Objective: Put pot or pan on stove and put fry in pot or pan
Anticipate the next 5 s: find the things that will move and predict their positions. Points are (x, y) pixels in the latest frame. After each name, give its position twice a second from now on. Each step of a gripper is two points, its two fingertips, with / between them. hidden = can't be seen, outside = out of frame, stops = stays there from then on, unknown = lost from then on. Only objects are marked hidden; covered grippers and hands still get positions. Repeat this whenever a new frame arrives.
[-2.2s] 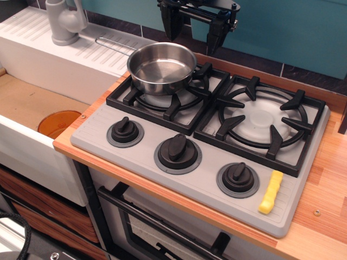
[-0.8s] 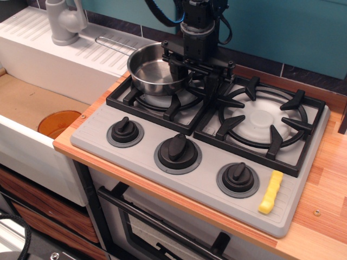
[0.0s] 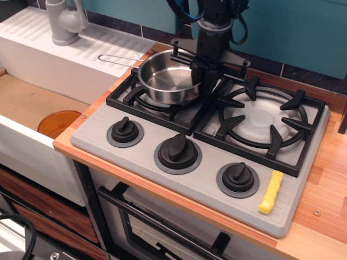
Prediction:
small steel pan: (171, 76) (185, 66) (208, 65) (249, 75) (263, 84) (262, 96) (262, 103) stops
black robot gripper: (196, 85)/(205, 93) (212, 74)/(221, 83) (239, 76)/(248, 86) (277, 91)/(287, 101) (289, 101)/(299, 110) (283, 101)/(309, 112) (272, 104)/(317, 121) (254, 86)/(300, 105) (250, 89)/(298, 110) (250, 103)/(299, 124) (251, 135)/(299, 155)

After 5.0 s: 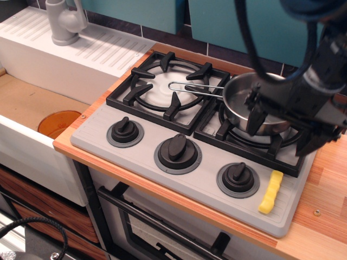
yellow crinkle fry: (271, 192) (271, 192) (271, 192) (273, 193) (280, 196) (292, 199) (290, 186) (287, 142) (277, 100) (257, 85) (250, 107)
black robot gripper: (251, 135)/(299, 155) (245, 157)/(293, 177) (244, 171)/(293, 190) (253, 186)/(302, 205) (267, 198)/(306, 213) (279, 200)/(299, 208) (277, 188)/(296, 196) (274, 144)/(294, 152) (266, 102)/(285, 109) (247, 80)/(269, 87) (237, 74)/(272, 85)

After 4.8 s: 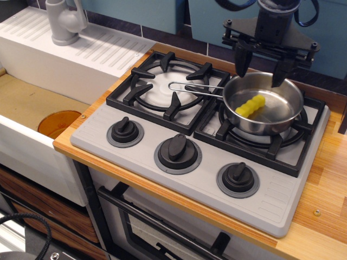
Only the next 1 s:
black robot gripper: (241, 76)/(275, 87) (230, 71)/(268, 82) (220, 66)/(262, 78)

